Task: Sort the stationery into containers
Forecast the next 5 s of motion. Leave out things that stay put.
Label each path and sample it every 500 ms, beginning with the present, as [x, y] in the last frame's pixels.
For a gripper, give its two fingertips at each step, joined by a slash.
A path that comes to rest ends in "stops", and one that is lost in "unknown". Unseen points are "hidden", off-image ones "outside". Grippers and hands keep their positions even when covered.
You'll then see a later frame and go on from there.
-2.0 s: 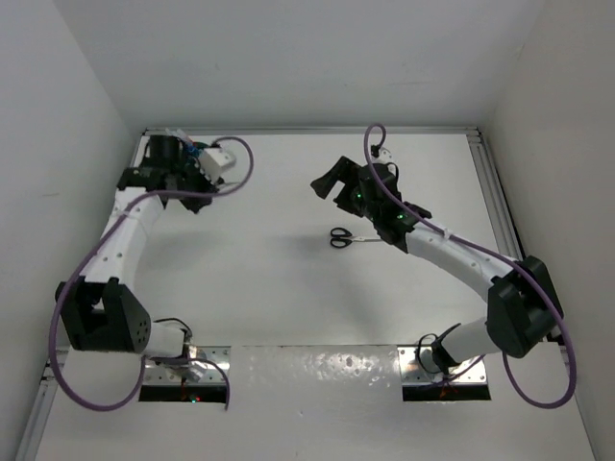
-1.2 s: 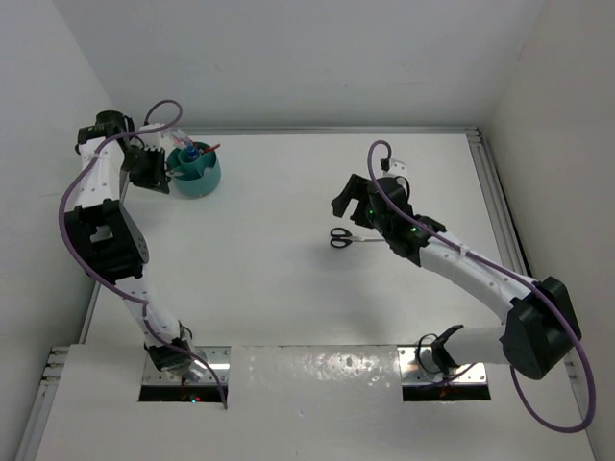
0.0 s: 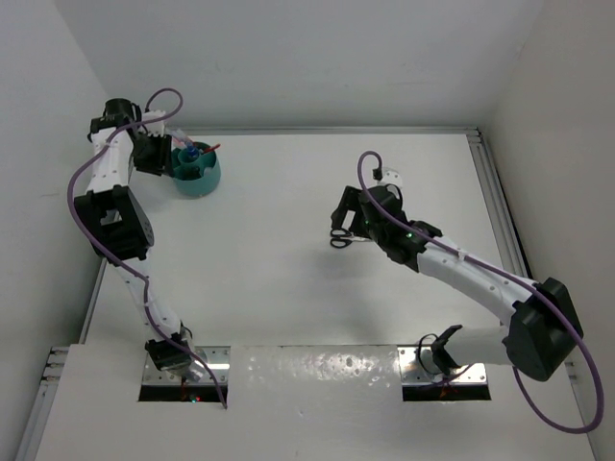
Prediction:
black-handled scissors: [355, 238] [355, 238] [355, 238] [355, 238] [357, 239] [360, 241] [362, 247] [355, 248] [312, 203] [292, 194] [283, 192]
robot's left gripper: [163, 174]/[174, 175] [161, 152]/[173, 154] [190, 171]/[200, 173] [188, 172]/[199, 175] [180, 171]/[192, 174] [175, 172]/[187, 174] [172, 171]/[184, 173] [181, 170]/[192, 172] [260, 181]/[268, 187] [269, 190]/[277, 195] [269, 183]/[276, 188]
robot's right gripper: [334, 215]/[365, 221] [355, 233]/[385, 238] [355, 222]/[370, 226] [339, 233]/[352, 219] [342, 243]/[344, 234] [341, 242]/[342, 235] [342, 241]/[343, 239] [336, 234]/[337, 233] [307, 180]/[309, 179] [284, 175]/[286, 173] [276, 172]/[278, 171]

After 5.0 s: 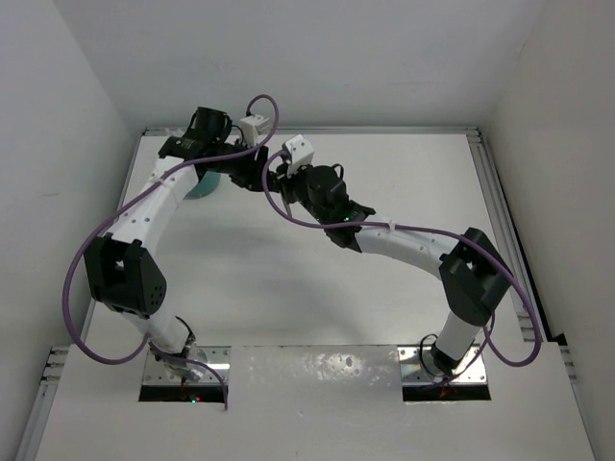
black-handled scissors: [283, 192] [281, 192] [232, 179] [179, 149] [169, 145] [165, 140] [157, 137] [164, 144] [168, 148] [166, 147] [170, 151]
robot's left gripper: [269, 183]/[276, 188] [272, 185]/[274, 186] [229, 173]/[232, 174] [158, 148]/[162, 149] [163, 144]/[166, 145] [155, 140]/[158, 142] [143, 136]/[146, 137] [157, 146]/[160, 147] [158, 145]/[161, 146] [156, 147]/[159, 148] [159, 154]/[162, 155]
robot's right gripper: [276, 172]/[278, 171] [275, 174]/[277, 172] [280, 183]/[292, 176] [285, 192]/[296, 185] [286, 198]/[298, 190] [288, 201]/[299, 193] [289, 199]/[300, 191] stops

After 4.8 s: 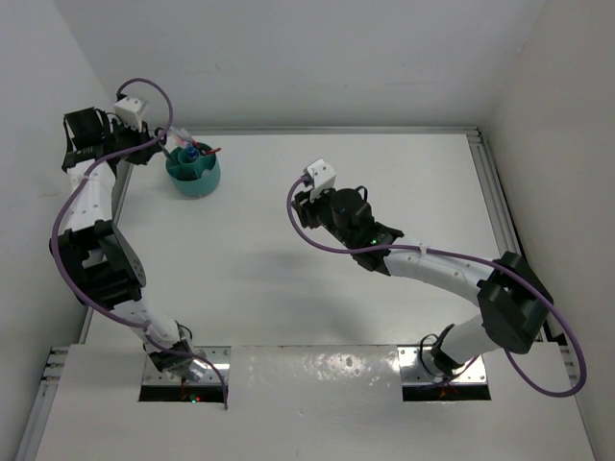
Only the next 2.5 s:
black-handled scissors: [165, 146] [176, 158] [187, 170] [190, 174] stops
robot's left gripper: [155, 146]/[158, 147] [172, 162]/[175, 163] [162, 156]/[181, 163] [58, 155]/[86, 148] [67, 195]/[92, 184] [77, 189]/[102, 179]
robot's right gripper: [293, 201]/[304, 193] [293, 201]/[305, 193] [293, 202]/[308, 191] [329, 200]/[364, 189] [403, 227]/[439, 233] [418, 227]/[455, 239]

